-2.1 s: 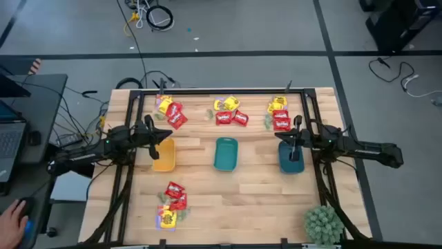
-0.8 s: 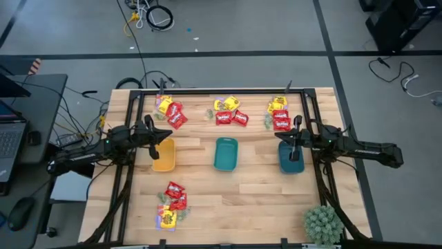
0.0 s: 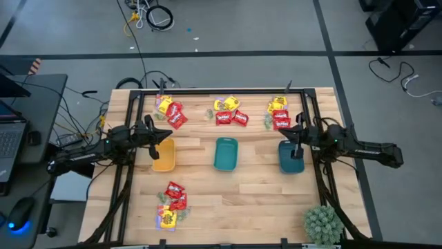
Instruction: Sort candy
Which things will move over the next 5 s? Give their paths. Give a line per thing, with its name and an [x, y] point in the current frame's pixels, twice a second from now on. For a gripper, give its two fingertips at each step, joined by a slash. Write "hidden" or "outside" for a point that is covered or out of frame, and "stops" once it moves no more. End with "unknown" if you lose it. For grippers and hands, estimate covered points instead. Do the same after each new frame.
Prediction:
green wrapped candy: [268, 124] [268, 124] [268, 124] hidden hidden hidden hidden hidden [282, 152] stops
robot's right gripper: [279, 129]/[279, 129] [276, 120]/[276, 120] [261, 121]/[262, 119] [258, 130]/[263, 126] [264, 121]/[270, 118] [263, 125]/[268, 122] [264, 122]/[264, 122] [272, 137]/[272, 137] [286, 148]/[286, 148] [285, 150]/[285, 150] [281, 151]/[284, 150]

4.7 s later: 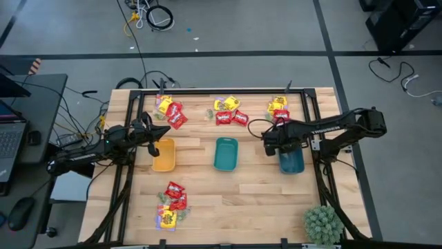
green wrapped candy: [269, 117] [269, 117] hidden hidden hidden hidden hidden [279, 144] [285, 158] [286, 163] hidden
robot's left gripper: [171, 128]/[171, 128] [171, 128]/[171, 128] [171, 128]/[171, 128] [171, 129]/[171, 129] [172, 129]/[172, 129] [172, 129]/[172, 129] [172, 129]/[172, 129] [172, 129]/[172, 129] [172, 131]/[172, 131] [171, 137]/[171, 137] [175, 138]/[175, 138]
robot's right gripper: [283, 150]/[283, 150] [279, 151]/[285, 149] [262, 122]/[268, 117] [264, 116]/[270, 110] [265, 118]/[271, 112] [265, 120]/[269, 116] [267, 121]/[267, 120] [273, 132]/[273, 132] [289, 154]/[289, 154] [285, 161]/[285, 161] [285, 160]/[289, 157]

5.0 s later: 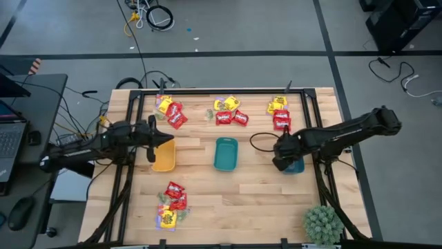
green wrapped candy: [163, 199] [163, 199] [163, 199] [163, 199] [163, 199] hidden hidden hidden hidden [198, 144] [211, 138]
robot's left gripper: [175, 138]/[175, 138] [177, 154]/[177, 154] [167, 177]/[167, 177] [158, 192]/[157, 194] [157, 190]/[156, 196] [159, 195]/[157, 201] [159, 195]/[158, 201] [160, 196]/[160, 198] [163, 201]/[163, 201] [186, 170]/[186, 170] [215, 136]/[215, 136]
robot's right gripper: [285, 160]/[289, 157] [258, 153]/[258, 152] [244, 155]/[244, 155] [243, 155]/[244, 154] [244, 159]/[244, 157] [244, 160]/[244, 158] [244, 160]/[244, 158] [244, 160]/[244, 158] [244, 160]/[244, 158] [239, 159]/[239, 156] [231, 149]/[233, 143]

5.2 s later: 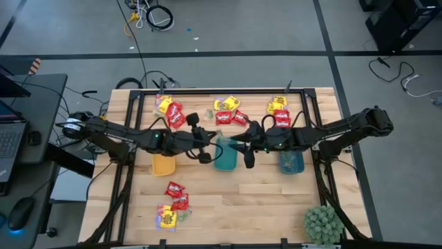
green wrapped candy: [220, 134] [223, 134] [227, 133] [243, 132] hidden hidden hidden hidden hidden hidden [288, 158]
robot's left gripper: [218, 132]/[218, 132] [222, 130]/[222, 130] [221, 130]/[221, 133] [222, 135]/[222, 138] [221, 149]/[221, 149] [214, 141]/[214, 141] [209, 137]/[209, 137] [209, 138]/[209, 138] [204, 151]/[204, 151] [190, 180]/[190, 180] [179, 203]/[179, 203]
robot's right gripper: [229, 145]/[231, 139] [228, 141]/[229, 136] [229, 138]/[229, 138] [244, 135]/[244, 135] [266, 145]/[266, 145] [289, 156]/[289, 156] [291, 154]/[291, 154] [286, 155]/[289, 153] [270, 149]/[273, 146] [250, 151]/[251, 150] [248, 152]/[248, 152]

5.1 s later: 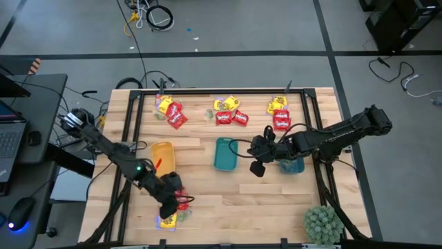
green wrapped candy: [184, 216] [184, 216] hidden hidden hidden [211, 186] [212, 185] [212, 185] [212, 185] [214, 184] [227, 173]
robot's left gripper: [178, 205]/[179, 206] [180, 214]/[181, 219] [181, 214]/[182, 219] [182, 217]/[182, 218] [192, 203]/[192, 203] [206, 190]/[206, 190] [209, 185]/[209, 185] [209, 186]/[209, 186] [209, 186]/[209, 186] [211, 183]/[211, 184] [215, 173]/[213, 179]
robot's right gripper: [248, 152]/[248, 152] [248, 153]/[248, 153] [248, 153]/[248, 153] [248, 153]/[248, 153] [242, 161]/[243, 160] [236, 175]/[235, 169] [222, 186]/[220, 180] [218, 186]/[216, 179] [218, 189]/[216, 182] [218, 183]/[218, 183] [230, 172]/[230, 172]

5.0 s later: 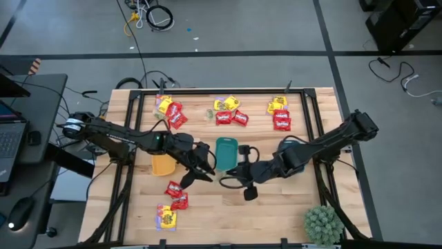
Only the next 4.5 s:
green wrapped candy: [227, 173] hidden hidden hidden hidden [291, 159] stops
green wrapped candy: [209, 114] [209, 114] [209, 114] [209, 114] [209, 114] [209, 114] [209, 114] [209, 114] [211, 116] [225, 126]
robot's left gripper: [215, 174]/[212, 180] [221, 156]/[220, 164] [221, 152]/[220, 160] [218, 143]/[218, 151] [213, 130]/[214, 137] [202, 117]/[205, 122] [207, 115]/[210, 120] [208, 113]/[210, 117] [209, 111]/[209, 111] [221, 125]/[221, 125]
robot's right gripper: [228, 173]/[228, 173] [261, 150]/[261, 150] [289, 150]/[289, 150] [294, 157]/[294, 157] [289, 158]/[296, 156] [268, 140]/[278, 135] [256, 131]/[264, 124] [256, 128]/[264, 121] [257, 126]/[263, 121] [258, 131]/[263, 125]

